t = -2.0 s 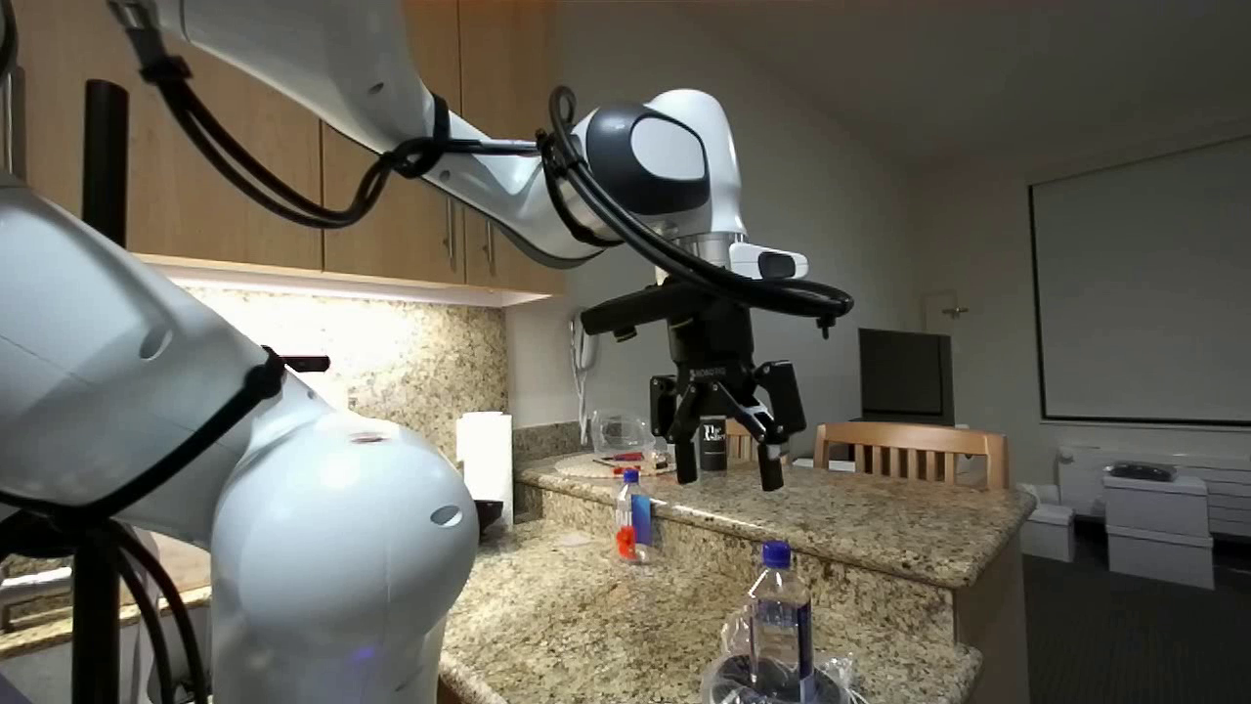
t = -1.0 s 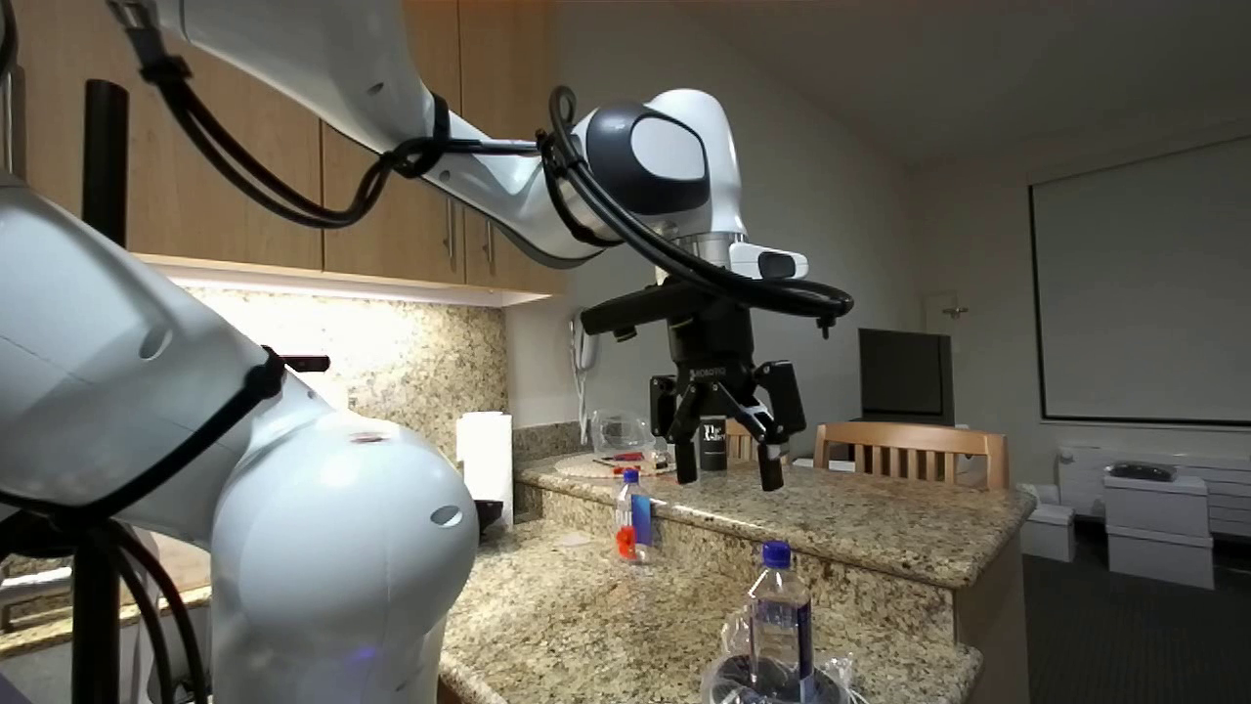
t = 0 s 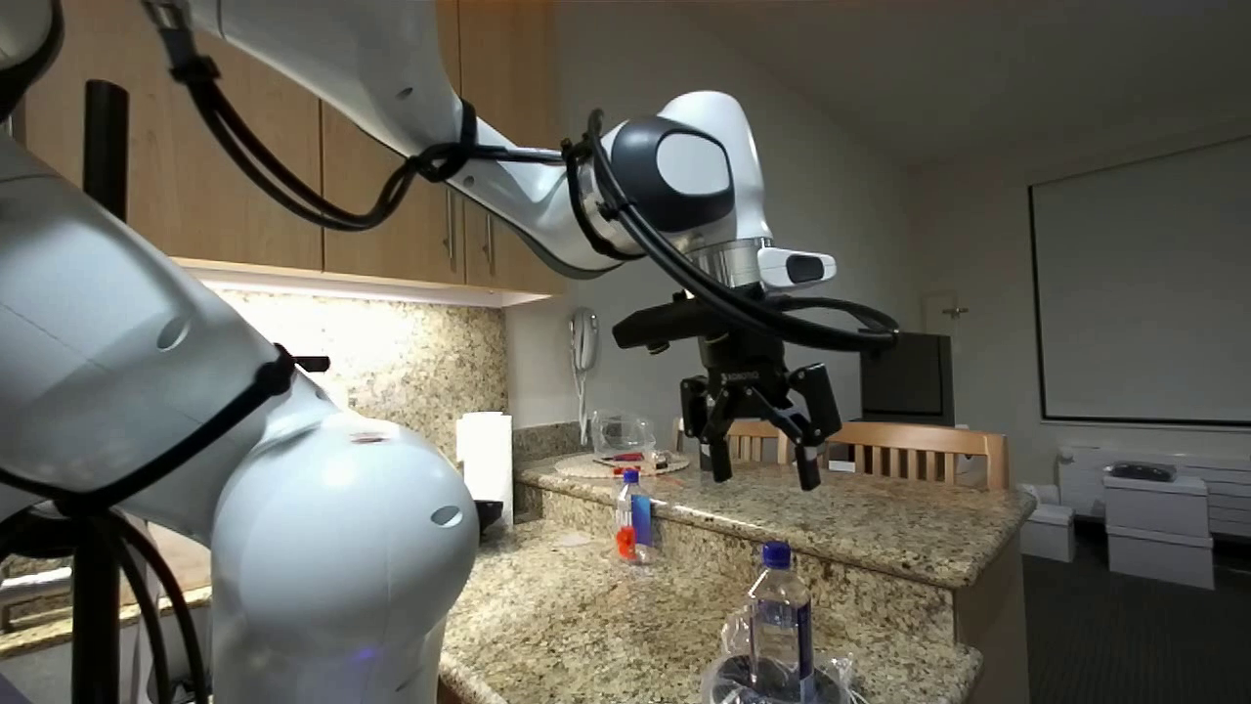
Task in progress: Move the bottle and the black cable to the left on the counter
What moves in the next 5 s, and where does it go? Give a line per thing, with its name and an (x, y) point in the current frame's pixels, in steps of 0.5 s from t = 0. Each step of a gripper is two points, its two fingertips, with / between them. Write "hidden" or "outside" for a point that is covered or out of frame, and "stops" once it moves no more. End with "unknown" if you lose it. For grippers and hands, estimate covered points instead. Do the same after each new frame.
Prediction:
clear water bottle with blue cap: (780, 630) (780, 630) (780, 630) (780, 630) (780, 630) (775, 627) (767, 624) (754, 597) (713, 546) (649, 518) (604, 524)
gripper: (807, 487)/(727, 481) (826, 518)/(746, 509) (817, 535)/(743, 525) (820, 569)/(746, 553) (801, 585)/(760, 574) (789, 577)/(761, 571) (781, 573)/(753, 567) (765, 541)/(739, 537) (722, 496)/(699, 495) (656, 472)/(636, 472) (610, 480)/(591, 480)

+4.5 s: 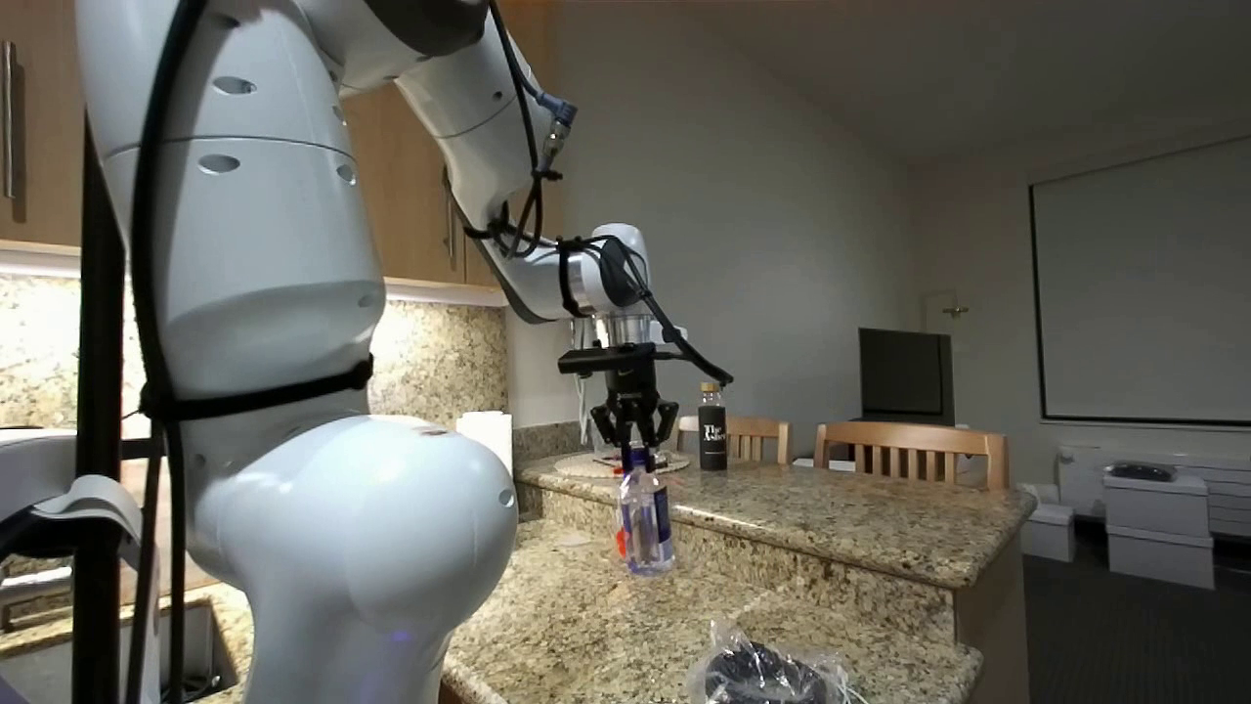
clear water bottle with blue cap: (645, 516) (603, 525) (581, 542) (576, 556) stops
gripper: (652, 472)/(632, 471) (608, 481)/(589, 481) (589, 499)/(571, 498) (589, 506)/(567, 504) (614, 482)/(570, 479) (671, 464)/(619, 461) (746, 512)/(678, 502) (801, 603)/(718, 578) (842, 677)/(751, 644) (851, 691)/(760, 663) (836, 697)/(748, 670)

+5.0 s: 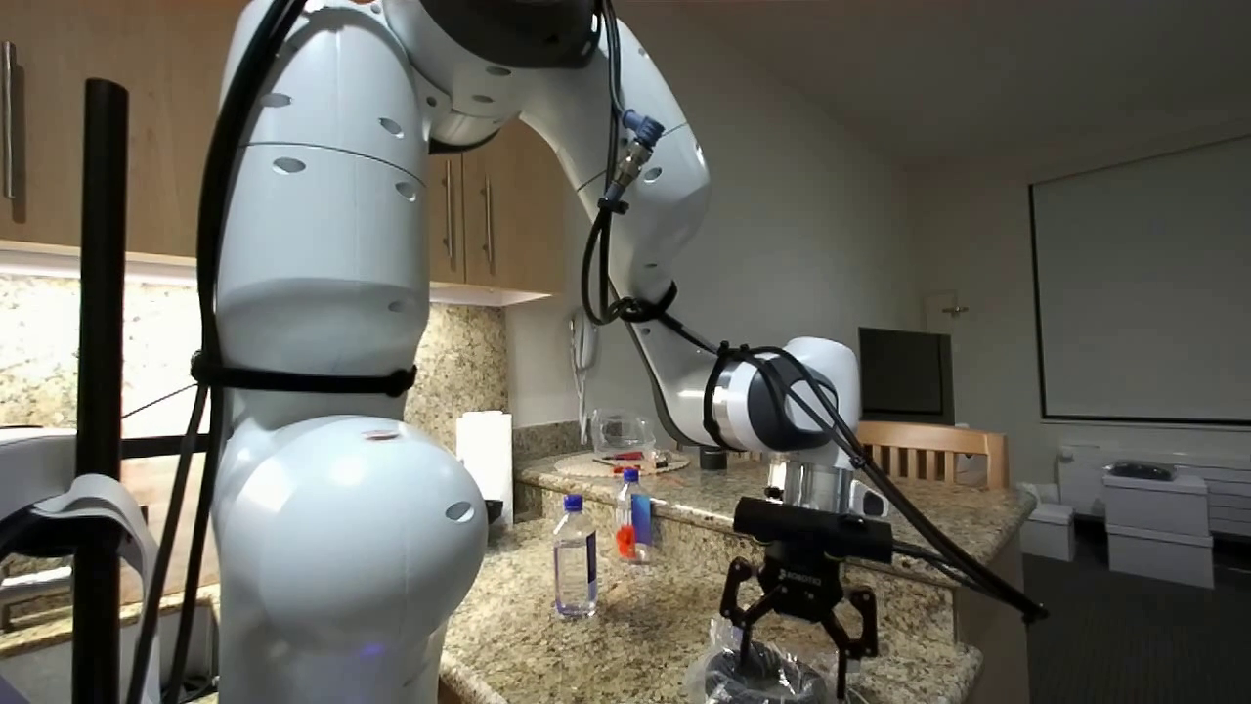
black cable in clear plastic bag: (764, 681) (769, 685) (768, 682) (763, 676) (753, 667) stops
coiled white cable: (780, 696) (780, 696) (778, 695) (773, 691) (764, 681) (764, 681) (764, 681) (764, 681) (764, 681) (762, 679) (756, 674)
gripper: (836, 697)/(748, 670) outside outside outside (791, 697)/(783, 695) (781, 659)/(772, 658) (802, 658)/(756, 648) (816, 662)/(742, 643) (816, 649)/(747, 630) (804, 678)/(750, 659) (797, 680)/(774, 672)

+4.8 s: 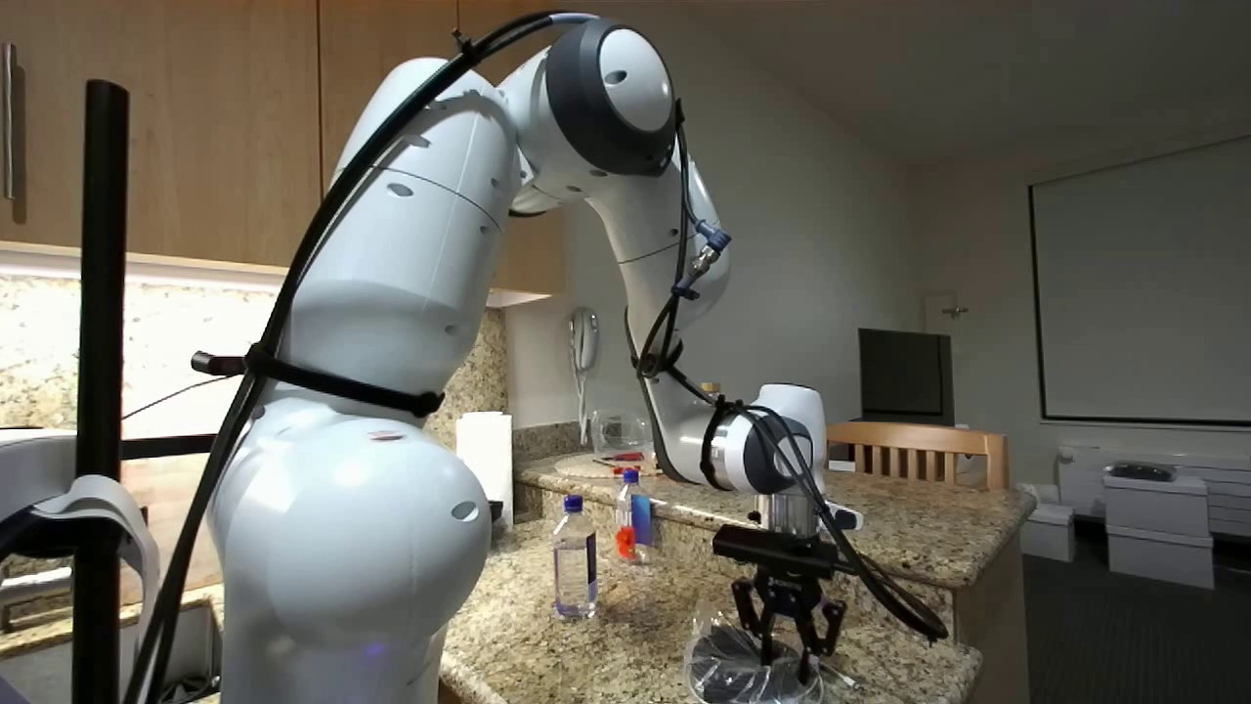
black cable in clear plastic bag: (751, 665) (741, 658) (733, 630) (725, 602) (709, 571) (644, 525) (584, 482) (562, 471) (530, 481) hidden hidden
gripper: (803, 681)/(768, 669) (793, 680)/(774, 674) (786, 674)/(768, 669) (771, 634)/(755, 631) (755, 578)/(740, 576) (691, 512)/(678, 511) (625, 482)/(614, 481) (604, 471)/(594, 470) (566, 481)/(556, 480) (540, 488)/(531, 487) (531, 505)/(516, 502)

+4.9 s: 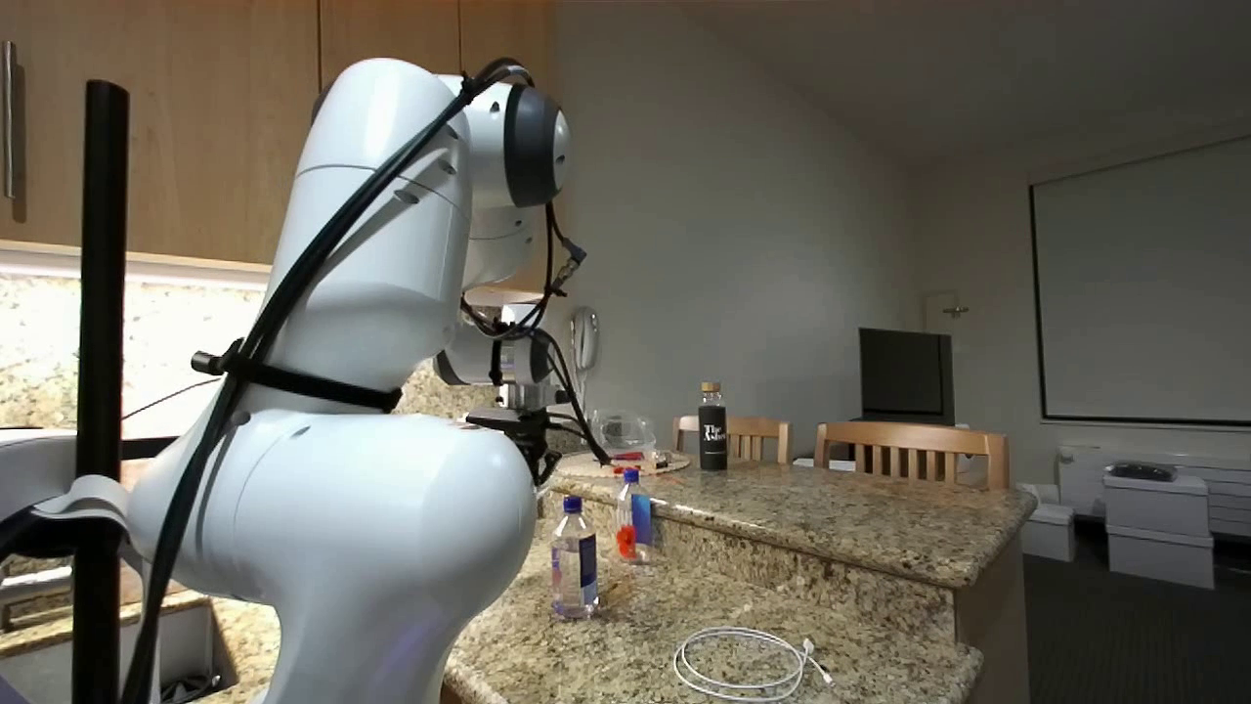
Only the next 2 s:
gripper: (530, 503)/(518, 501) (549, 506)/(517, 501) (586, 480)/(545, 475) (619, 464)/(580, 463) (659, 485)/(619, 485)

